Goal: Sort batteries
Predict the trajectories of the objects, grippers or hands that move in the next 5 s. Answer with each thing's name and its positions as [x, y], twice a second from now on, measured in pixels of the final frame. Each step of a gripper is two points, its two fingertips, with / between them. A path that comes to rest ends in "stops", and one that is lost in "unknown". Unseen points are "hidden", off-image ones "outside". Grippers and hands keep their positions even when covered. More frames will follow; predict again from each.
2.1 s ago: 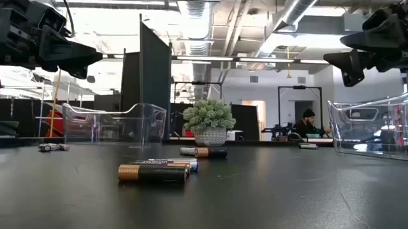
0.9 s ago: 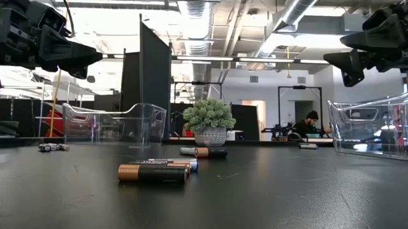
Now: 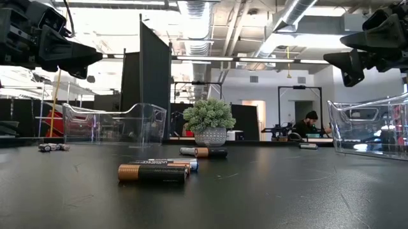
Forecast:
left gripper: [103, 57]/[102, 55] [103, 57]/[102, 55] [106, 59]/[106, 54] [110, 61]/[109, 53] [119, 62]/[119, 56] [127, 63]/[130, 58] [138, 69]/[144, 66] [152, 83]/[163, 80] [159, 101]/[172, 98] [157, 115]/[165, 113] [155, 116]/[156, 114]

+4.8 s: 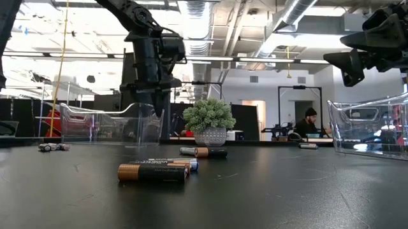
clear plastic bin: [112, 124] [122, 120] [133, 116] [140, 114] [138, 117] [135, 121] stops
left gripper: [159, 118]/[160, 116] [149, 113]/[150, 111] [139, 108]/[141, 106] [130, 105]/[132, 104] [122, 111]/[125, 109] [115, 117]/[118, 115] [115, 116]/[118, 115] [115, 115]/[119, 114] [114, 115]/[120, 113] [115, 104]/[121, 111] [93, 99]/[98, 102]

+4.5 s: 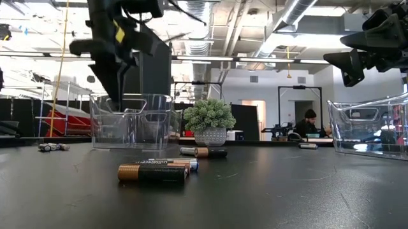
left gripper: [115, 104]/[121, 111] [93, 99]/[98, 102] [70, 94]/[76, 94] [56, 94]/[61, 92] [56, 100]/[59, 98] [55, 107]/[58, 104] [51, 113]/[56, 109] [41, 117]/[53, 114] [32, 122]/[51, 118] [27, 144]/[46, 139] [28, 150]/[47, 146]

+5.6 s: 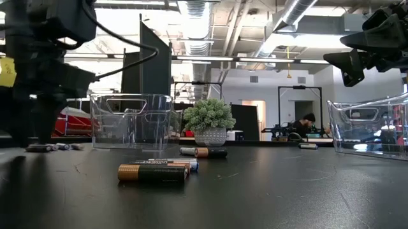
black and copper battery: [38, 149] [22, 149] [23, 145] [23, 135] [47, 120] [105, 97] [152, 89] [151, 123] [150, 132] [148, 143] [148, 143]
small dark battery: [76, 147] [85, 147] stops
left gripper: [23, 148]/[44, 144] [24, 154]/[44, 149] [18, 151]/[37, 149] [24, 142]/[40, 140] [50, 126]/[63, 125] [109, 100]/[116, 98] [155, 90]/[158, 88] [152, 125]/[156, 124] [151, 134]/[156, 132] [152, 135]/[161, 132] [149, 113]/[155, 111]

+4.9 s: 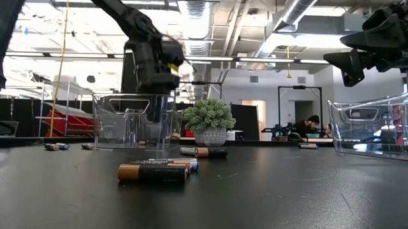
black and copper battery: [51, 147] [51, 147] [51, 147] [51, 147] [51, 147] [51, 147] [51, 147] [51, 147] [51, 147] [52, 147] [31, 146]
left gripper: [154, 123]/[161, 122] [127, 73]/[131, 70] [87, 63]/[90, 61] [80, 75]/[83, 73] [57, 106]/[62, 103] [57, 104]/[60, 102] [58, 108]/[66, 108] [73, 112]/[79, 110] [61, 130]/[67, 127] [48, 148]/[55, 144] [45, 149]/[55, 146]

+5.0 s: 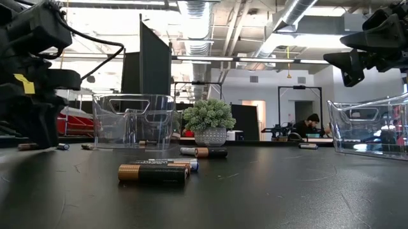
black and copper battery: [31, 146] [19, 146] [17, 147] [15, 147] [13, 147] [14, 138] [34, 106] [96, 102] [147, 107] [151, 131] [150, 142]
silver and blue battery: [62, 146] [62, 146] [61, 147] [60, 147] [57, 147] [53, 147] [54, 147] [58, 147] stops
left gripper: [45, 149]/[55, 146] [53, 132]/[57, 129] [41, 139]/[46, 137] [28, 146]/[34, 144] [18, 152]/[25, 150] [20, 144]/[26, 142] [39, 112]/[44, 110] [98, 106]/[102, 104] [148, 109]/[152, 107] [151, 132]/[156, 129] [145, 136]/[157, 132]

